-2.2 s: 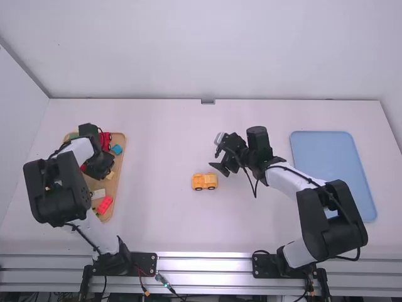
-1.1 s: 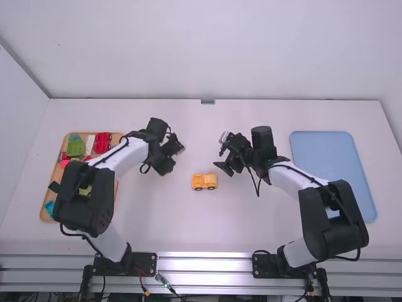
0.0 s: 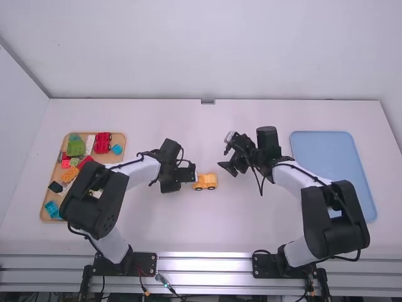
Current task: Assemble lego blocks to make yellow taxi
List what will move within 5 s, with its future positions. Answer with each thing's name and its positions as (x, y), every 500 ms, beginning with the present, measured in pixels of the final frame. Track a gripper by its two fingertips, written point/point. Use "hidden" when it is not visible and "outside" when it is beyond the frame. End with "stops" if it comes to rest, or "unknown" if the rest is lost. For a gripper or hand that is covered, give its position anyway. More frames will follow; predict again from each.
small yellow lego brick: hidden hidden (176, 182) (176, 182) (176, 182) (176, 182) (176, 182) (176, 182) (176, 181) (177, 177) (184, 177)
robot's left gripper: (177, 180)/(177, 187) (176, 171)/(180, 193) (178, 156)/(184, 179) (177, 155)/(179, 178) (175, 162)/(178, 185) (177, 165)/(180, 188) (178, 169)/(180, 189) (178, 174)/(179, 186) (178, 178)/(179, 185) (179, 174)/(180, 181) (184, 172)/(185, 180)
robot's right gripper: (218, 163)/(230, 142) (218, 163)/(230, 143) (218, 163)/(230, 143) (219, 164)/(230, 144) (214, 168)/(224, 146) (213, 182)/(217, 159) (212, 187)/(213, 163) (211, 186)/(213, 162) (211, 186)/(213, 162) (211, 186)/(213, 162) (203, 192)/(205, 168)

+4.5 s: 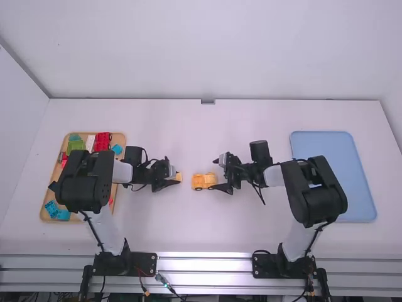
small yellow lego brick: (177, 177) (184, 177) (190, 177) (197, 176) (197, 180) stops
robot's left gripper: (179, 174)/(180, 181) (184, 172)/(185, 180) (194, 175)/(194, 183) (198, 173)/(199, 180) (198, 177)/(199, 184) (200, 178)/(200, 186) (200, 176)/(200, 190) (200, 171)/(201, 190) (200, 179)/(200, 184) (201, 174)/(201, 190) (201, 168)/(201, 180)
robot's right gripper: (211, 186)/(213, 162) (203, 192)/(205, 168) (206, 194)/(207, 171) (206, 189)/(206, 174) stops

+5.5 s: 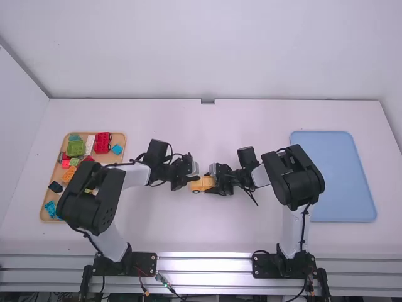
robot's left gripper: (199, 178)/(199, 178) (202, 183)/(202, 183) (200, 181)/(200, 181) (180, 130)/(194, 148) (127, 134)/(153, 135) (52, 144)/(82, 137) (46, 157)/(72, 159) (60, 165)/(80, 175) (60, 176)/(75, 182) (63, 176)/(72, 180) (64, 176)/(74, 181)
robot's right gripper: (205, 190)/(205, 177) (205, 190)/(205, 177) (205, 190)/(204, 177) (205, 194)/(206, 172) (213, 189)/(217, 166) (217, 181)/(222, 157) (216, 176)/(222, 153) (216, 178)/(222, 155) stops

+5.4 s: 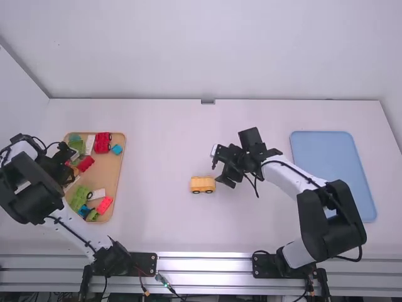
robot's left gripper: (65, 176)/(74, 180) (66, 176)/(72, 179) (65, 175)/(74, 180) (67, 177)/(74, 180) (68, 177)/(73, 180) (61, 164)/(68, 167) (63, 153)/(74, 156) (59, 170)/(73, 174) (62, 171)/(74, 176) (62, 171)/(75, 176) (65, 173)/(76, 177)
robot's right gripper: (216, 179)/(223, 156) (216, 180)/(223, 157) (216, 180)/(223, 157) (216, 180)/(223, 157) (216, 180)/(223, 157) (216, 179)/(222, 156) (209, 169)/(218, 146) stops

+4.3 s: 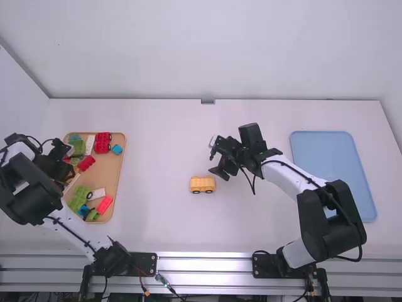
orange-yellow lego roof piece: (71, 174) (71, 173) (71, 172) (68, 168) (65, 162) (72, 151) (104, 133) (158, 136) (192, 138) (192, 137) (192, 133)
robot's left gripper: (61, 170)/(74, 175) (64, 171)/(75, 175) (66, 173)/(75, 177) (66, 175)/(72, 177) (65, 175)/(71, 177) (63, 158)/(69, 159) (101, 133)/(106, 136) (172, 133)/(175, 139) (192, 139)/(193, 146) (192, 138)/(193, 145) (192, 133)/(193, 140)
robot's right gripper: (209, 170)/(218, 147) (209, 170)/(218, 147) (209, 170)/(218, 148) (210, 171)/(218, 149) (209, 170)/(218, 148) (202, 155)/(213, 132) (198, 144)/(207, 125) (194, 149)/(194, 125) (190, 152)/(186, 131) (195, 146)/(192, 128) (194, 141)/(192, 126)

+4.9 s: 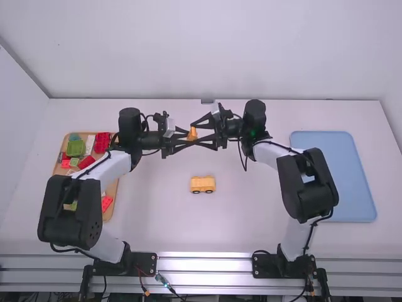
orange-yellow lego roof piece: (192, 133) (192, 133) (192, 134) (192, 136) (189, 147) (181, 169) (177, 181) stops
robot's left gripper: (192, 134)/(193, 142) (192, 133)/(193, 140) (191, 126)/(195, 150) (160, 133)/(177, 143) (106, 127)/(129, 126) (92, 132)/(116, 129) (92, 132)/(116, 129) (92, 135)/(116, 132) (92, 135)/(116, 132) (92, 136)/(116, 134) (100, 132)/(122, 134)
robot's right gripper: (194, 142)/(192, 126) (192, 139)/(191, 129) (191, 136)/(191, 129) (194, 133)/(196, 129) (178, 146)/(181, 139) (170, 175)/(171, 168) (172, 184)/(172, 177) (172, 184)/(172, 177) (172, 184)/(172, 177) (171, 190)/(172, 170) (173, 173)/(176, 151)

